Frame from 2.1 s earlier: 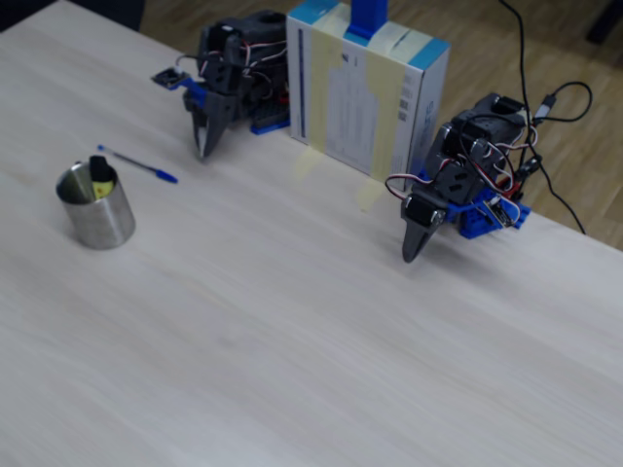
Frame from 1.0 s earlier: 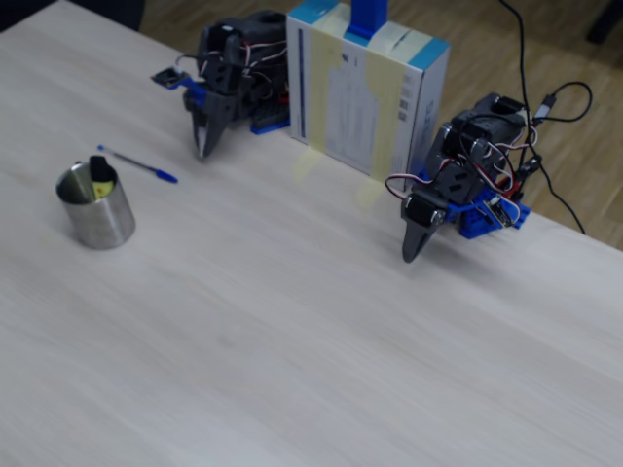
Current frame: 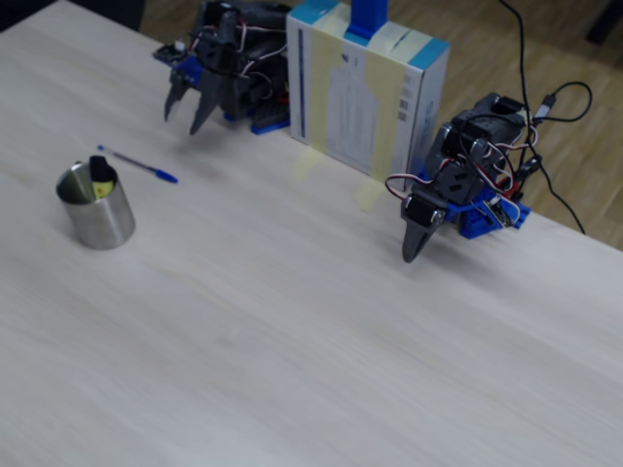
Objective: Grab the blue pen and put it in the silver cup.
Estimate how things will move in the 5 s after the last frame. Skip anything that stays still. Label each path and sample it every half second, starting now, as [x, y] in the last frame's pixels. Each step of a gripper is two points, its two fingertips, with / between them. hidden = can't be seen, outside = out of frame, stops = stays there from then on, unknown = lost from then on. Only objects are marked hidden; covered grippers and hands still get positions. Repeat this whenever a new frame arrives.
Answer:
blue ballpoint pen: [138, 163] [138, 163] [138, 163] [138, 163] [138, 163] [138, 163] [138, 163] [138, 163] [139, 162] [143, 156] [143, 149]
gripper: [185, 136]/[167, 131] [176, 125]/[158, 122] [168, 117]/[151, 117] [149, 113]/[132, 116] [138, 121]/[123, 128] [131, 127]/[118, 136] [134, 147]/[122, 158] [138, 156]/[127, 168] [141, 156]/[131, 168] [144, 154]/[143, 156] [140, 154]/[138, 155]

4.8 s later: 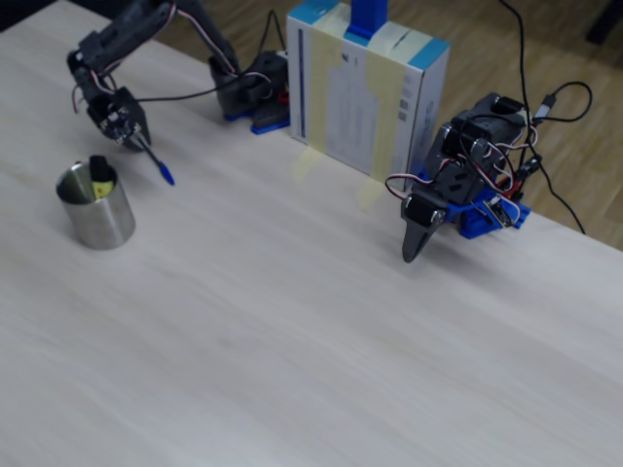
blue ballpoint pen: [148, 152] [134, 145] [125, 140] [114, 135] [95, 136] [81, 141] [70, 132] [65, 108] [71, 94] [84, 78] [89, 96]
gripper: [144, 154]/[143, 156] [132, 147]/[131, 149] [127, 134]/[125, 135] [107, 134]/[105, 135] [88, 132]/[86, 132] [76, 137]/[74, 137] [69, 136]/[66, 134] [62, 115]/[60, 113] [64, 108]/[63, 105] [77, 95]/[75, 92] [90, 120]/[88, 117]

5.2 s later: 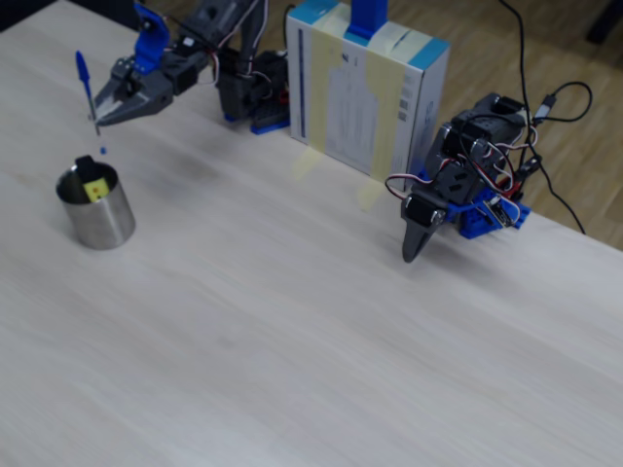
blue ballpoint pen: [92, 103] [99, 135] [95, 144] [88, 147] [77, 141] [67, 142] [61, 155] [59, 166] [60, 171] [70, 185] [85, 207]
gripper: [91, 121]/[89, 119] [104, 152]/[102, 150] [99, 166]/[96, 164] [92, 161]/[90, 159] [83, 158]/[81, 156] [65, 152]/[63, 150] [68, 171]/[66, 169] [64, 182]/[62, 180] [64, 182]/[62, 180] [63, 183]/[56, 176] [63, 183]/[56, 176]

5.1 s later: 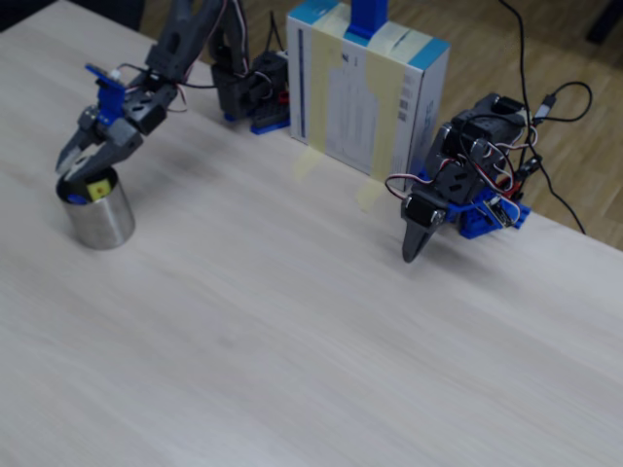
gripper: [63, 183]/[56, 176] [61, 154]/[54, 146] [75, 124]/[72, 119] [95, 100]/[95, 99] [113, 105]/[113, 105] [119, 114]/[119, 113] [140, 136]/[140, 136] [166, 152]/[166, 151] [186, 156]/[185, 156] [198, 155]/[197, 155] [198, 155]/[197, 155]

